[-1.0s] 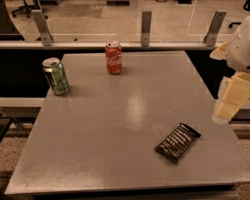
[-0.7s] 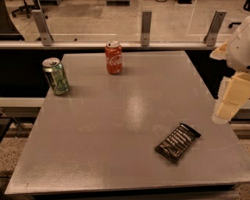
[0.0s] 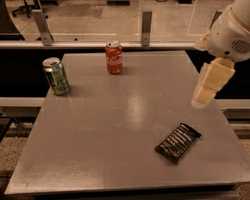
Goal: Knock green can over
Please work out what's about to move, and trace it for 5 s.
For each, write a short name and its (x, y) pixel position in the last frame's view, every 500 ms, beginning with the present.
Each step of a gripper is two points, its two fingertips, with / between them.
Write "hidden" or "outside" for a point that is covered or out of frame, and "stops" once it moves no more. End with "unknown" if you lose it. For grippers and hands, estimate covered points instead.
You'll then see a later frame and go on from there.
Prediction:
robot gripper: (198, 104)/(196, 46) (171, 95)/(174, 43) (145, 86)/(152, 39) (126, 82)/(137, 38) (107, 80)/(120, 39) (89, 79)/(103, 41) (75, 81)/(88, 45) (64, 83)/(77, 49) (58, 84)/(70, 51) (53, 85)/(66, 53) (50, 86)/(62, 55)

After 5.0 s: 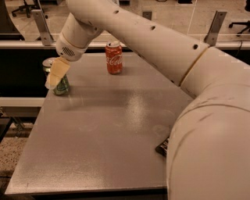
green soda can: (56, 77) (56, 76) (55, 75) (62, 69) (73, 67) (91, 70) (102, 75) (109, 79) (115, 84) (116, 87) (103, 94)
robot gripper: (50, 86)/(62, 55) (50, 84)/(61, 59) (51, 78)/(57, 67) (58, 73)/(63, 62) (71, 72)/(75, 60) (89, 75)/(90, 62) (102, 80)/(101, 67) (109, 85)/(108, 72) (116, 90)/(113, 77) (117, 94)/(114, 80) (120, 100)/(114, 77)

